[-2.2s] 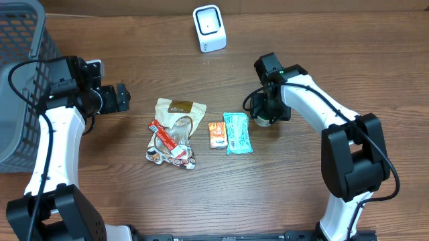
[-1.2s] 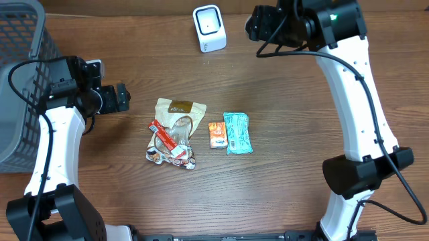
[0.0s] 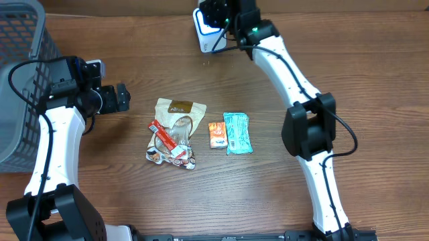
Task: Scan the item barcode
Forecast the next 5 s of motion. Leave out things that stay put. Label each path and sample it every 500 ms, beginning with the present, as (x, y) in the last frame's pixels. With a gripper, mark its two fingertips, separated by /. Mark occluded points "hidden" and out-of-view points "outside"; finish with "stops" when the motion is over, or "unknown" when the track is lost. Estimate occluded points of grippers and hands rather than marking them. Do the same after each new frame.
small jar with green lid: (209, 6) (200, 6) (203, 1) (204, 2) (214, 9) (260, 34) (306, 60) (327, 84) (344, 103) stops
robot's right gripper: (200, 6)/(219, 7) (193, 1)/(211, 1) outside (196, 5)/(214, 5) (196, 6)/(214, 7) outside/(249, 1) (299, 59)/(319, 66) (322, 95)/(340, 104) (331, 104)/(351, 115) (340, 90)/(363, 104) (302, 89)/(322, 98)

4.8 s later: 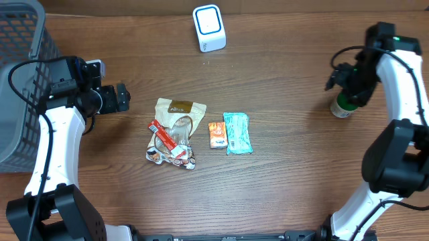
teal packet: (237, 133) (237, 133) (237, 133) (241, 131) (249, 128) (253, 126) (253, 126) (253, 126) (253, 126) (258, 121) (257, 112)
robot's right gripper: (325, 89)/(345, 100) (267, 96)/(288, 100) (225, 116)/(247, 114) (226, 126)/(249, 122) (250, 124)/(274, 123) (261, 121)/(286, 122) (260, 118)/(285, 124) (257, 129)/(272, 133) (256, 127)/(272, 132) (267, 126)/(268, 126) (272, 115)/(272, 115)

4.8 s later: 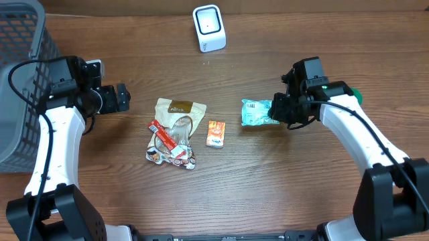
teal packet: (261, 112) (252, 112) (243, 71) (236, 41) hidden (208, 7) (217, 14) (220, 16) (219, 18) (215, 24) (214, 21)
robot's right gripper: (272, 114)/(273, 114) (263, 113)/(263, 113) (248, 104)/(249, 104) (240, 21)/(241, 21) outside (216, 5)/(216, 5) (226, 17)/(227, 16) (228, 14)/(228, 13) (227, 18)/(227, 18) (220, 24)/(220, 23) (218, 19)/(218, 18)

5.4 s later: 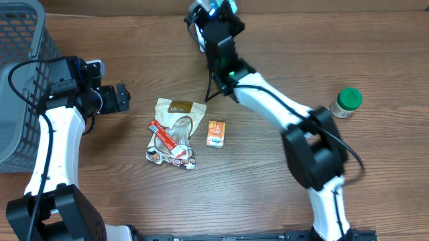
teal packet: (221, 5) hidden (283, 119) (299, 120) (300, 123) (300, 123) (302, 125) stops
robot's right gripper: (227, 4)/(228, 4) (265, 61)/(265, 61) (297, 114)/(297, 113) (299, 118)/(319, 128) (300, 121)/(306, 123) (301, 124)/(307, 126) (294, 126)/(308, 132) (293, 112)/(310, 119) (300, 121)/(314, 126) (298, 126)/(316, 133) (295, 120)/(318, 128)

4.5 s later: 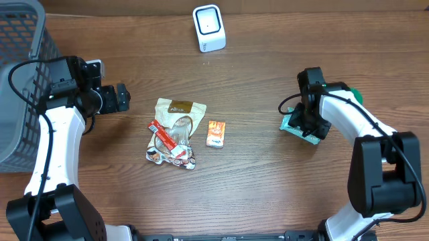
teal packet: (302, 126) (303, 125) (305, 126) (309, 128) (318, 129) (329, 126) (331, 123) (332, 121) stops
robot's right gripper: (298, 126)/(316, 133) (295, 120)/(318, 128) (296, 128)/(296, 128) (288, 130)/(288, 130) (304, 128)/(305, 128) (317, 128)/(322, 129) (290, 105)/(298, 108) (239, 117)/(248, 118) (221, 121)/(230, 123) (219, 127)/(228, 129) (220, 134)/(229, 135)

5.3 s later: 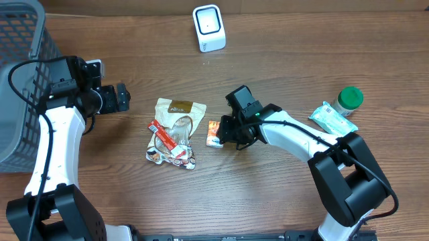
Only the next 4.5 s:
small orange packet: (216, 134) (216, 134) (216, 136) (219, 128) (226, 120) (232, 117) stops
robot's right gripper: (218, 136)/(227, 137) (217, 135)/(226, 136) (218, 138)/(224, 139) (223, 137)/(223, 137) (230, 123)/(230, 123) (235, 119)/(235, 119) stops

